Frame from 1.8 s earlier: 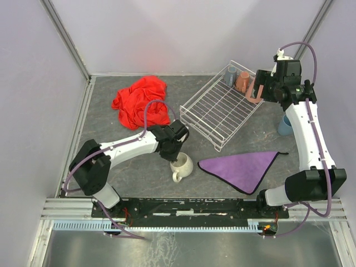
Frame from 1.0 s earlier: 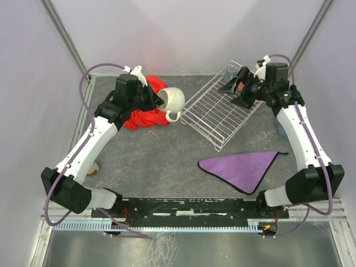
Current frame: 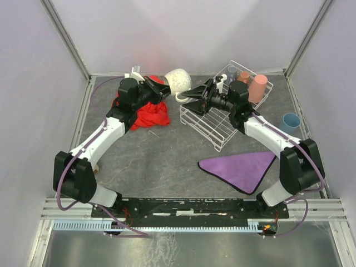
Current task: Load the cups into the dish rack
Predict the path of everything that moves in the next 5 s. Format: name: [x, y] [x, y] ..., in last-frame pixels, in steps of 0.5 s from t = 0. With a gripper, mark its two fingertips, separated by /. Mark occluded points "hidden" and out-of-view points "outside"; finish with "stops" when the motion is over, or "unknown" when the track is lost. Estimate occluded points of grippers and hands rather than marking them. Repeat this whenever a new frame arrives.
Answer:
cream speckled mug: [177, 83] [176, 83] [173, 80] [174, 83] [202, 82] [224, 82] [227, 85] [224, 87] [222, 87] stops
robot's left gripper: [174, 88]/[174, 88] [173, 89]/[174, 89] [170, 87]/[170, 86] [168, 92]/[172, 86] [159, 98]/[166, 90] [158, 104]/[167, 96] [156, 103]/[165, 95] [153, 103]/[162, 95] stops
robot's right gripper: [182, 95]/[183, 106] [176, 94]/[176, 99] [171, 92]/[171, 96] [174, 93]/[174, 96] [210, 86]/[212, 88] [227, 95]/[230, 95] [228, 93]/[231, 93] [225, 97]/[228, 97] [222, 96]/[225, 95] [216, 101]/[226, 100] [217, 99]/[228, 98]

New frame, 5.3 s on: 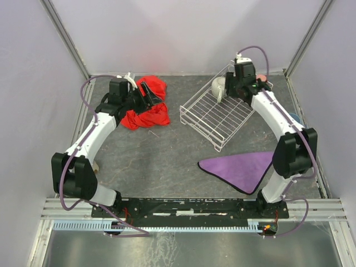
blue tumbler: [289, 124] [289, 124] [289, 124] [289, 124] [289, 124] [289, 124] [290, 124] [289, 113] [256, 89] [236, 83] [223, 81]
robot's left gripper: [151, 107]/[162, 101] [174, 113]/[185, 110] [181, 113]/[193, 112] [181, 116]/[192, 115] [179, 115]/[190, 113] [180, 110]/[191, 109] [179, 110]/[190, 109] [185, 106]/[195, 101] [195, 95]/[198, 85] [208, 87]/[210, 75] [211, 80]/[213, 67]
robot's right gripper: [227, 92]/[240, 92] [269, 105]/[282, 110] [292, 120]/[303, 130] [289, 119]/[295, 126] [283, 116]/[290, 123] [281, 114]/[288, 121] [285, 120]/[285, 120] [287, 109]/[287, 109] [260, 85]/[260, 85] [245, 72]/[245, 72] [227, 75]/[227, 75]

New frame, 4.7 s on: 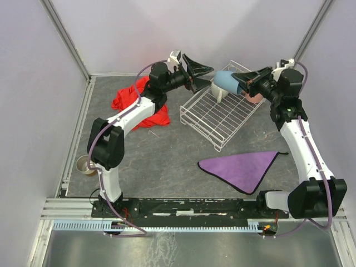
blue tumbler: [228, 82] [220, 81] [218, 82] [215, 82] [215, 80] [214, 83] [210, 95] [207, 100] stops
robot's left gripper: [211, 81]/[213, 69] [209, 79]/[212, 66] [209, 87]/[212, 73] [212, 86]/[213, 72] [212, 86]/[213, 75] [204, 80]/[213, 74] [203, 92]/[217, 93] [198, 94]/[211, 97] [200, 94]/[213, 98] stops
robot's right gripper: [233, 75]/[233, 75] [225, 75]/[225, 75] [222, 76]/[222, 76] [220, 75]/[220, 75] [220, 77]/[220, 78] [243, 79]/[248, 86] [252, 81]/[261, 86] [251, 69]/[260, 74] [249, 64]/[262, 72] stops

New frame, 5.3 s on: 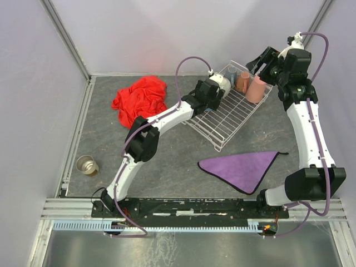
cream and brown metal cup: [87, 165] [87, 165] [87, 165] [87, 165] [87, 165] [87, 165] [87, 165] [87, 165] [88, 165] [91, 163] [107, 144]
robot's left gripper: [201, 95]/[216, 101] [200, 95]/[216, 102] [186, 95]/[205, 101] [119, 116]/[139, 110] [95, 148]/[111, 134] [87, 164]/[100, 147] [88, 167]/[100, 150] [87, 164]/[99, 148] [89, 163]/[99, 150] [93, 158]/[97, 153] [105, 143]/[106, 143]
robot's right gripper: [248, 64]/[261, 71] [248, 65]/[260, 73] [247, 66]/[260, 73] [231, 67]/[243, 73] [216, 66]/[228, 71] [199, 76]/[212, 79] [189, 80]/[202, 82] [188, 82]/[200, 84] [187, 85]/[200, 87] [188, 84]/[200, 86] [193, 88]/[205, 90]

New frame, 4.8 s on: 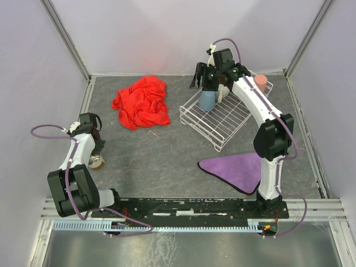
cream and brown metal cup: [93, 160] [135, 111] [161, 81] [169, 80] [173, 81] [173, 80] [174, 80] [175, 81] [175, 79] stops
robot's left gripper: [98, 153]/[98, 153] [135, 104]/[135, 103] [156, 74]/[156, 74] [165, 73]/[165, 73] [168, 74]/[168, 74] stops
robot's right gripper: [191, 87]/[203, 89] [195, 86]/[206, 89] [186, 83]/[194, 93] [184, 69]/[188, 81] [180, 73]/[185, 85] [179, 74]/[184, 85] [179, 73]/[183, 84] [178, 74]/[181, 83] [179, 72]/[182, 82] [178, 76]/[180, 87] [179, 74]/[181, 86]

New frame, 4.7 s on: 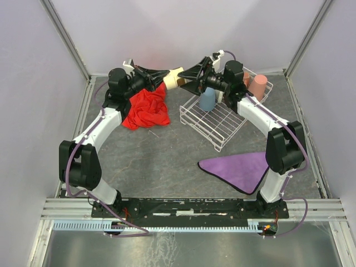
cream and brown metal cup: [174, 78] [174, 78] [174, 79] [175, 80] [181, 80] [200, 84] [225, 93] [240, 100] [244, 103] [241, 104] [241, 105]
robot's left gripper: [169, 72]/[169, 72] [169, 72]/[169, 72] [169, 73]/[169, 72] [171, 74]/[171, 74] [167, 75]/[166, 69] [159, 81]/[162, 74] [149, 102]/[157, 94] stops
robot's right gripper: [179, 75]/[181, 86] [179, 74]/[181, 85] [178, 73]/[181, 85] [177, 73]/[179, 83] [180, 74]/[183, 84] [205, 76]/[210, 85] [223, 88]/[235, 93] [237, 92]/[250, 96] [241, 95]/[255, 97] [237, 98]/[251, 99] [237, 99]/[251, 100]

